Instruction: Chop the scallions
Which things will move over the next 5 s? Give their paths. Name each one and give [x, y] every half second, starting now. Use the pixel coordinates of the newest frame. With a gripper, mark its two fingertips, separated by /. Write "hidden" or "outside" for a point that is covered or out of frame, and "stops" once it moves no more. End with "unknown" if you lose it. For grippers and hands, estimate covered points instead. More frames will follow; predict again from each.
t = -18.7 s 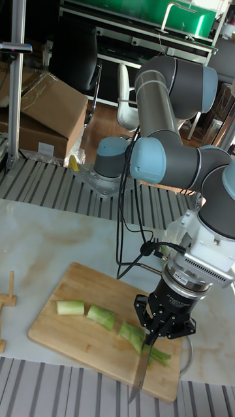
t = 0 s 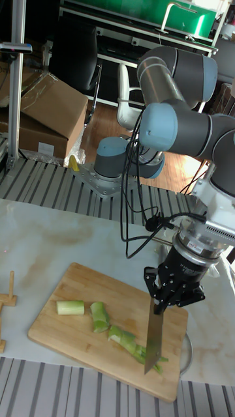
kitchen knife with black handle: [155, 330] [155, 331] [155, 333] [149, 341] [141, 353] [137, 359] [137, 363] [137, 365] [137, 357] [137, 348] [136, 349]
leafy scallion piece: [136, 348] [136, 348] [136, 348] [136, 348] [136, 348] [137, 348] [138, 348] [139, 348] [138, 343] [138, 337] [138, 337]
black two-finger gripper: [155, 303]/[163, 306] [155, 304]/[163, 306] [155, 305]/[163, 307] [151, 314]/[159, 316] [143, 328]/[151, 331] [140, 336]/[148, 339] [140, 340]/[148, 342] [139, 343]/[147, 345] [140, 336]/[148, 339] [141, 327]/[149, 330] [140, 328]/[148, 331]

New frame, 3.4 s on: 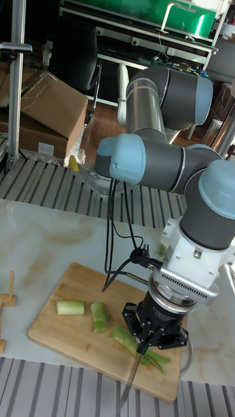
kitchen knife with black handle: [137, 365] [137, 359] [137, 350] [136, 349] [136, 350] [135, 350] [136, 350] [136, 352] [135, 354] [133, 354] [136, 350]
leafy scallion piece: [139, 348] [139, 344] [138, 339] [138, 337] [138, 337] [138, 337] [138, 337] [138, 337] [138, 337] [137, 337] [139, 336]
black two-finger gripper: [139, 343]/[147, 345] [140, 338]/[148, 340] [140, 329]/[149, 332] [140, 328]/[148, 331] [140, 328]/[148, 331] [140, 329]/[148, 332] [140, 328]/[148, 331] [140, 331]/[148, 333] [139, 332]/[147, 335] [137, 333]/[145, 336] [141, 329]/[149, 332]

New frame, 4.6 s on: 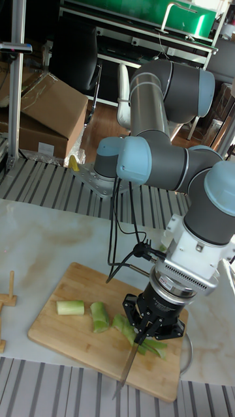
kitchen knife with black handle: [133, 354] [137, 349] [141, 344] [143, 341] [143, 340] [143, 341] [143, 342] [144, 343] [143, 337] [142, 333] [142, 331]
leafy scallion piece: [137, 337] [139, 335] [142, 334] [143, 333] [143, 333] [143, 333] [143, 332] [144, 332] [143, 326] [142, 322] [142, 320]
black two-finger gripper: [137, 333]/[145, 336] [141, 328]/[150, 331] [146, 323]/[154, 326] [148, 319]/[156, 322] [147, 319]/[155, 322] [147, 320]/[155, 323] [147, 321]/[155, 323] [147, 321]/[155, 324] [146, 315]/[154, 318] [145, 312]/[153, 314] [145, 310]/[153, 313]

